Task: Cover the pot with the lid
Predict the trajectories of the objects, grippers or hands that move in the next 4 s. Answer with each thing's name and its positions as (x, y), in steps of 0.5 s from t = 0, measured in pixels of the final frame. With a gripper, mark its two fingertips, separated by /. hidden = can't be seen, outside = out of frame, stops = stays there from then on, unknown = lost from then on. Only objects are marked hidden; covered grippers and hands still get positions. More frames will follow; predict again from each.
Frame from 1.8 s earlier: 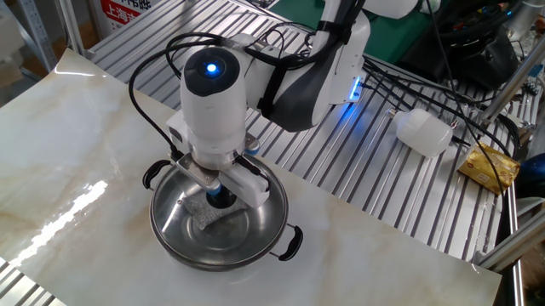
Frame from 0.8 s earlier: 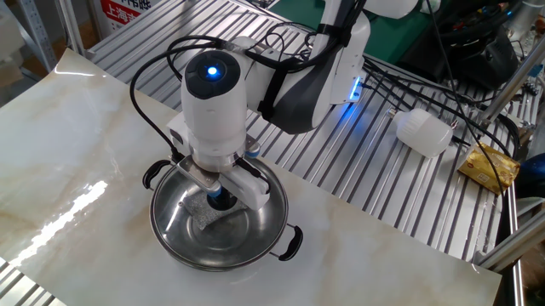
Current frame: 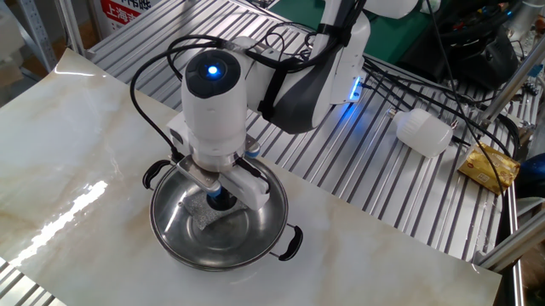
gripper: (216, 191)/(228, 201) (216, 192)/(228, 202) (216, 192)/(228, 202) (216, 192)/(228, 202) (215, 192)/(227, 202) (215, 192)/(227, 202) (215, 192)/(227, 202) (206, 185)/(236, 210) (208, 178)/(239, 201)

